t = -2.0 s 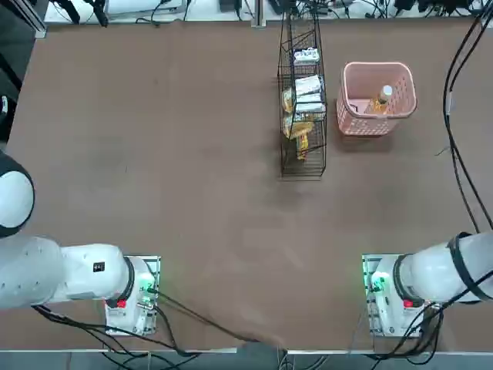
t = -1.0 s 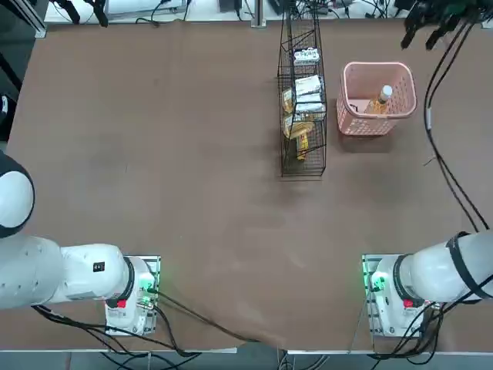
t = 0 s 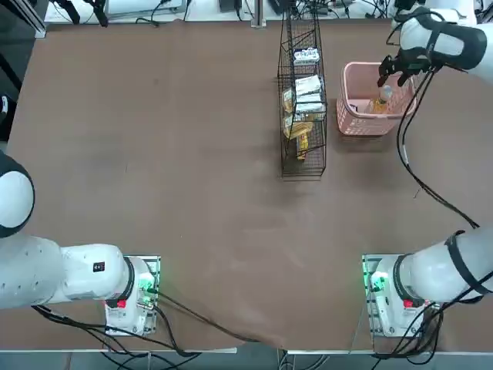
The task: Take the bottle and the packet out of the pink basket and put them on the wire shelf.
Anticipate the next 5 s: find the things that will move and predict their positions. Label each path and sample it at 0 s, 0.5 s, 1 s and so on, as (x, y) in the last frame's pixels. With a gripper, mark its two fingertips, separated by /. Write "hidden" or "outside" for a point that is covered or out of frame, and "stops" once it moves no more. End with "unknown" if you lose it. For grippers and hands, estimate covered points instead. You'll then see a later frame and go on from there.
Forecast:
bottle of amber liquid with white cap: (378, 105) (378, 105) (378, 105) (378, 105) (378, 105) (379, 105) (383, 86) (381, 59) (366, 44) (353, 37) (339, 30)
right gripper: (380, 86)/(400, 86) (378, 91)/(397, 90) (376, 96)/(394, 95) (375, 99)/(392, 98) (376, 100)/(391, 99) (376, 99)/(390, 99) (382, 77)/(396, 76) (381, 49)/(396, 50) (369, 32)/(382, 37) (357, 25)/(368, 33) (346, 17)/(355, 29)

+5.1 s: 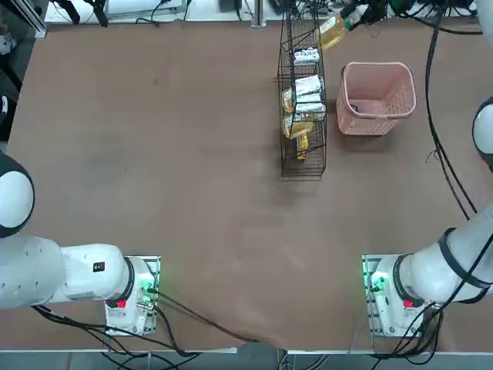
bottle of amber liquid with white cap: (336, 29) (322, 33) (310, 47) (304, 62) (302, 66) (302, 68) (301, 71) stops
right gripper: (343, 15)/(351, 29) (329, 20)/(338, 35) (318, 34)/(327, 47) (311, 44)/(322, 57) (309, 47)/(320, 59) (309, 50)/(319, 62) (309, 52)/(318, 65) (310, 55)/(317, 68) (309, 54)/(317, 68) (308, 50)/(318, 65) (311, 45)/(322, 57)

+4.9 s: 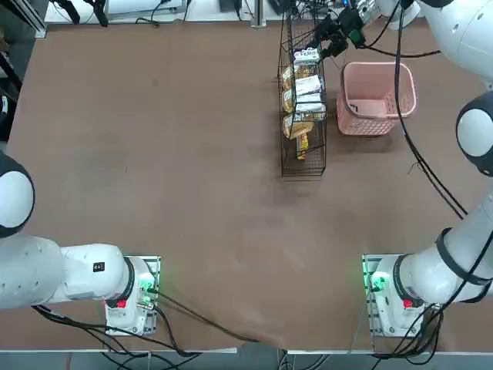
right gripper: (308, 46)/(319, 59) (321, 40)/(331, 52) (337, 37)/(346, 47) (355, 40)/(366, 44) (368, 51)/(383, 52) (373, 68)/(391, 69) (368, 77)/(388, 80) (360, 88)/(379, 91) (351, 99)/(371, 102) (350, 103)/(368, 108) (351, 105)/(367, 110)

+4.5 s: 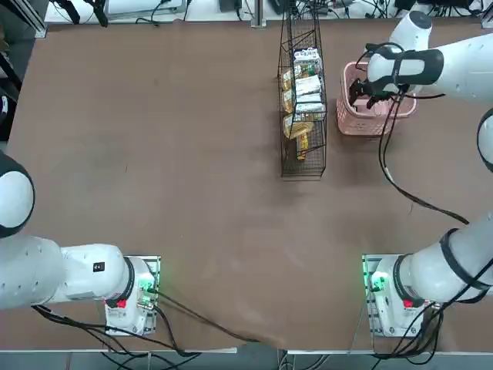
small white printed packet: (355, 113) (355, 113) (355, 113) (355, 113) hidden hidden hidden hidden (357, 110) (358, 106) (360, 100)

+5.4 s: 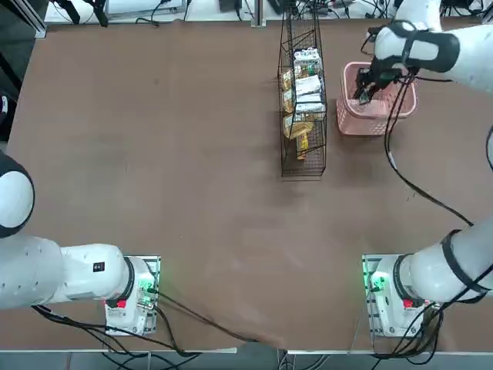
small white printed packet: (362, 96) (373, 66) (371, 43) (356, 26) (341, 14) (323, 14) (306, 15) (301, 23) (300, 25) (300, 27) (302, 30)
right gripper: (355, 97)/(367, 99) (366, 69)/(380, 71) (363, 47)/(377, 48) (347, 32)/(360, 32) (332, 21)/(343, 20) (318, 20)/(328, 25) (303, 19)/(312, 30) (300, 25)/(307, 36) stops

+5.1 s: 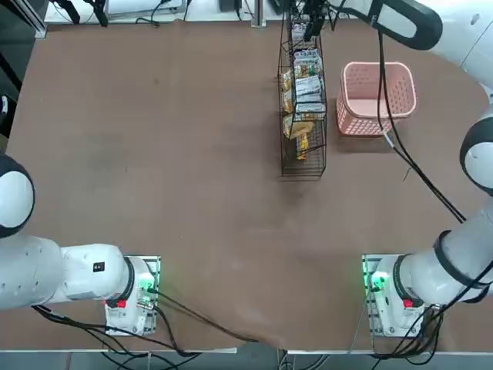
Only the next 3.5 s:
right gripper: (298, 22)/(307, 40) (308, 8)/(317, 25) (330, 2)/(340, 15) outside outside outside (423, 15)/(451, 14) (422, 15)/(451, 15)

